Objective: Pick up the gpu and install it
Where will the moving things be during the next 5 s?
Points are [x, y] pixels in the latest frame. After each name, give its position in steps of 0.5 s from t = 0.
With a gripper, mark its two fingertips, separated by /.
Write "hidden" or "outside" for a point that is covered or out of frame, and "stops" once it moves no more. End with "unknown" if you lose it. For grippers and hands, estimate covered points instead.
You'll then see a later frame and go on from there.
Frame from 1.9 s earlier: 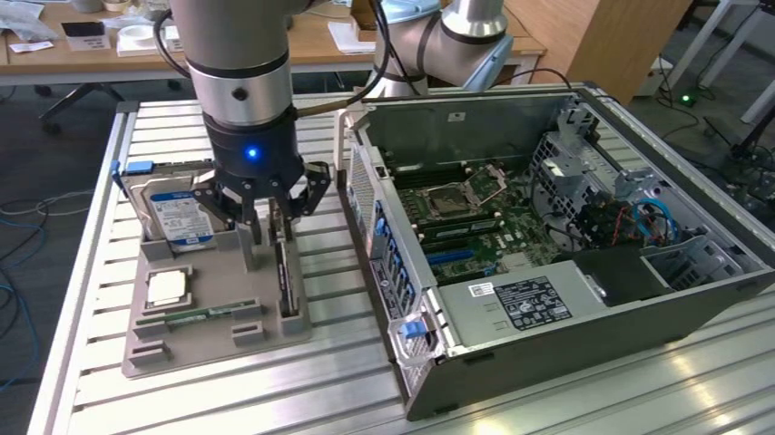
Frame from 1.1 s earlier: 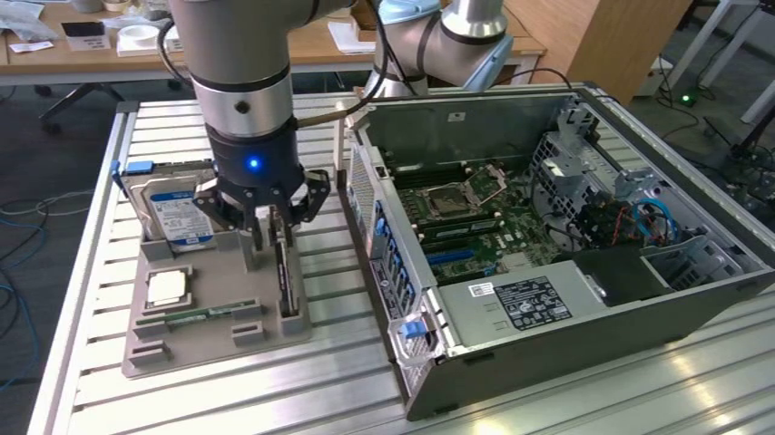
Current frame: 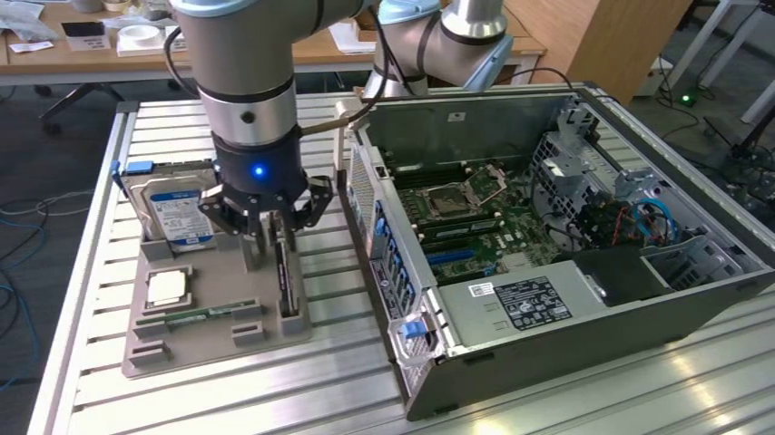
gripper: [291, 247]/[264, 250] [293, 250]/[267, 253] [295, 252]/[268, 255] [295, 256]/[269, 259] [295, 259]/[269, 262] stops

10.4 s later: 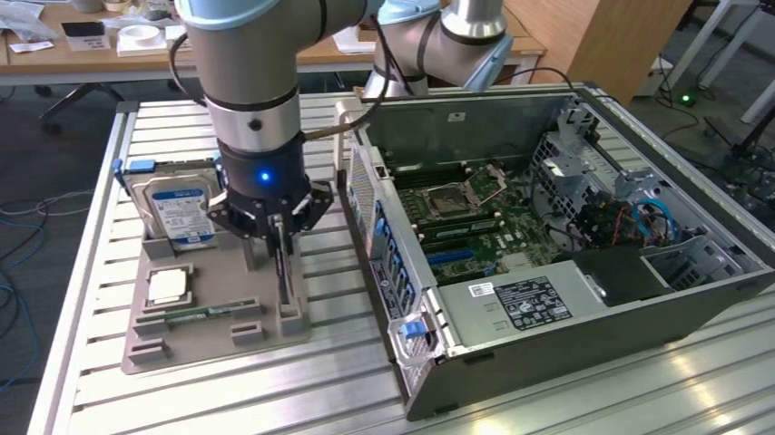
black graphics card: [281, 255] [280, 248] [278, 239] [277, 230] [276, 220] [274, 209] [274, 199] [272, 189] [272, 181] [271, 173] [270, 166]
gripper: [287, 250]/[274, 252] [286, 242]/[272, 244] [285, 234]/[271, 236] [284, 224]/[270, 226] [283, 215]/[268, 217] [282, 205]/[266, 206] [281, 194]/[265, 196] [280, 184]/[263, 186] [279, 175]/[262, 177] [278, 168]/[261, 169] [277, 162]/[260, 163]

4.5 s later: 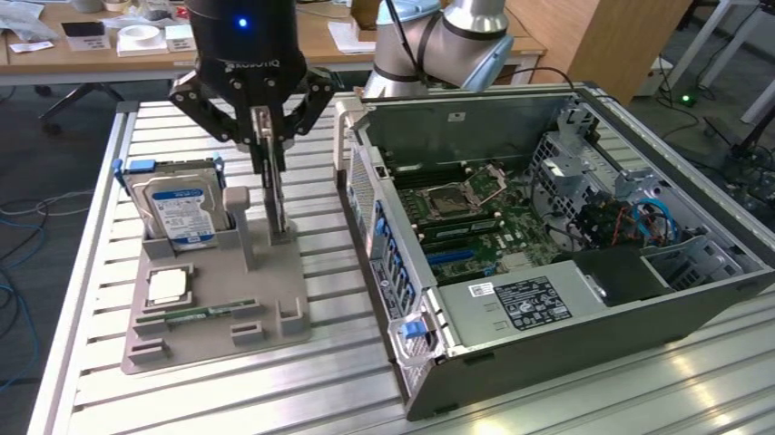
black graphics card: [271, 173] [270, 166] [269, 160] [266, 153] [270, 153] [273, 153] [276, 152] [284, 152] [296, 151] [307, 150] [319, 149]
gripper: [278, 168]/[261, 169] [277, 162]/[260, 163] [276, 154]/[259, 155] [276, 150]/[258, 151] [276, 149]/[258, 151] [277, 149]/[259, 150] [282, 149]/[264, 150] [289, 148]/[272, 149] [299, 147]/[282, 148] [310, 146]/[293, 147] [322, 145]/[305, 146]

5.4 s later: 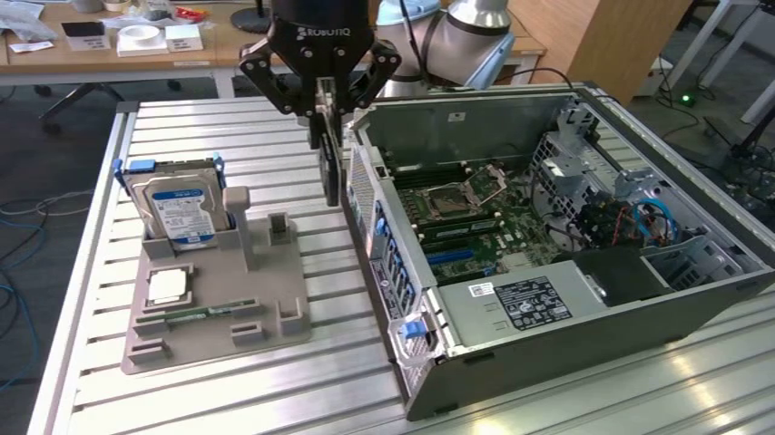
black graphics card: [328, 149] [343, 147] [354, 147] [364, 146] [374, 145] [384, 144] [393, 144] [401, 143] [409, 142] [417, 142] [425, 141]
gripper: [333, 144]/[316, 145] [346, 142]/[330, 144] [358, 141]/[342, 142] [367, 140]/[351, 142] [376, 139]/[361, 141] [385, 138]/[370, 139] [394, 137]/[378, 139] [402, 137]/[387, 138] [410, 136]/[395, 137] [418, 135]/[403, 136] [426, 134]/[411, 135]

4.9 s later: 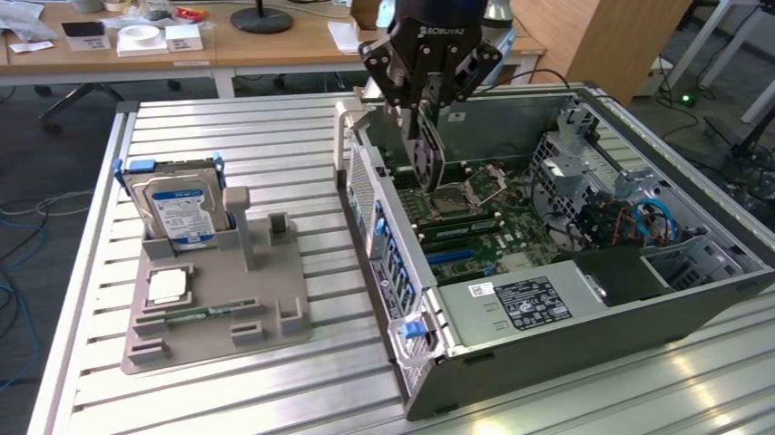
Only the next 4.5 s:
black graphics card: [424, 141] [433, 141] [443, 140] [453, 139] [463, 138] [473, 137] [483, 137] [492, 136] [500, 135] [507, 134]
gripper: [424, 134]/[410, 135] [433, 133]/[418, 134] [442, 132]/[428, 133] [452, 131]/[438, 132] [462, 130]/[449, 131] [472, 129]/[459, 130] [482, 128]/[468, 129] [491, 127]/[477, 127] [499, 125]/[486, 126] [508, 124]/[495, 125]

